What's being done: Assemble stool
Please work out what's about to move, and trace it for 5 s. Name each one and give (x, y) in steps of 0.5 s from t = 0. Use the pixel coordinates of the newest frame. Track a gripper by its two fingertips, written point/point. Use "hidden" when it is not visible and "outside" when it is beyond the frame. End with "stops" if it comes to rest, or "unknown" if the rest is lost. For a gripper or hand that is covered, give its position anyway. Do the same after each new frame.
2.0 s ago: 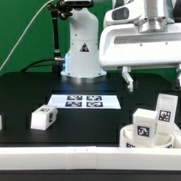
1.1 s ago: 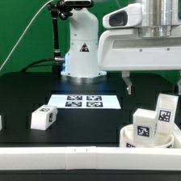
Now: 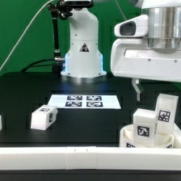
white stool leg: (165, 116) (166, 117) (166, 117) (168, 118) (169, 119) (169, 120) stops
white stool leg: (145, 129) (143, 128) (141, 127) (139, 126) (136, 124) (136, 125) (136, 126) stops
gripper: (147, 101)/outside (154, 103)/(172, 105) (157, 103)/(172, 105) (161, 103)/(170, 105) (164, 105)/(167, 106) (167, 104)/(171, 107) (166, 101)/outside (161, 101)/outside (163, 101)/outside (156, 100)/outside (154, 108)/outside

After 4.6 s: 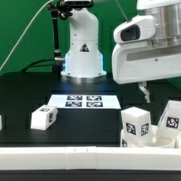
white stool leg: (170, 121) (170, 121) (170, 121) (170, 121) (170, 121) (169, 122) (167, 123) (166, 124) (165, 125) stops
white stool leg: (137, 127) (137, 127) (137, 127) (137, 127) (137, 127) (134, 127) (132, 126) (130, 125) (127, 125) (130, 125) (133, 126)
round white stool seat: (148, 140) (148, 140) (148, 140) (148, 140) (148, 140) (147, 140) (146, 140) (145, 140) (144, 140) (146, 140) (148, 140)
gripper: (156, 101)/outside (154, 108)/outside (159, 110)/(178, 101) (165, 109)/(172, 99) (168, 117)/(169, 105) (167, 114)/(168, 108) (158, 114)/(166, 109) (155, 113)/(169, 111) (155, 112)/(174, 113) (160, 112)/(179, 115) (162, 111)/(178, 116)

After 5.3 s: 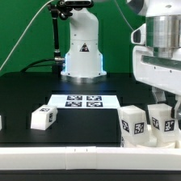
gripper: (165, 111)/(176, 116) (172, 112)/(174, 117) (173, 112)/(172, 118) (175, 98)/(179, 106) (168, 97)/outside (164, 98)/outside (157, 101)/outside (155, 103)/outside (161, 107)/(175, 98) (161, 116)/(172, 105) (161, 116)/(169, 109)

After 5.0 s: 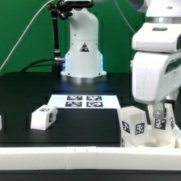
white stool leg: (162, 124) (159, 124) (158, 125) (162, 125) (166, 125) (168, 126) (169, 126) stops
white stool leg: (134, 126) (128, 126) (125, 125) (127, 125) (129, 124) (129, 124) (131, 124) (132, 125) stops
round white stool seat: (148, 140) (143, 140) (140, 139) (144, 140) (147, 140) stops
gripper: (161, 116)/(169, 109) (154, 116)/(165, 111) (152, 115)/(170, 114) (154, 114)/(173, 115) (159, 114)/(176, 117) (166, 113)/(174, 118) (170, 112)/(172, 118) (174, 112)/(172, 118) (174, 110)/(172, 119) (143, 91)/(155, 100) (136, 91)/(148, 99)

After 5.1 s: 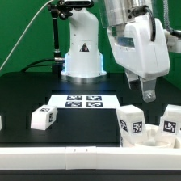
gripper: (136, 91)/(148, 99) (99, 91)/(119, 97) (83, 94)/(105, 98) (64, 100)/(98, 101) (58, 103)/(92, 103) (21, 111)/(51, 111) (27, 109)/(55, 110) (23, 113)/(49, 115) (28, 113)/(53, 115) (27, 118)/(52, 120) (33, 119)/(49, 120)

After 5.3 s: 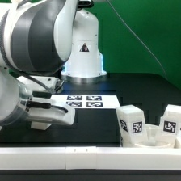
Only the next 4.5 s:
white stool leg: (44, 117) (71, 93) (81, 87) (92, 86) (109, 87) (125, 89) (136, 89) (152, 95) (149, 100) (148, 103)
gripper: (35, 118)/(48, 120) (61, 93)/(76, 95) (59, 100)/(74, 102) (86, 79)/(102, 79) (104, 77)/(121, 77) (111, 79)/(129, 79) (128, 78)/(147, 77) (145, 82)/(164, 81) (141, 87)/(160, 86) (139, 90)/(158, 90)

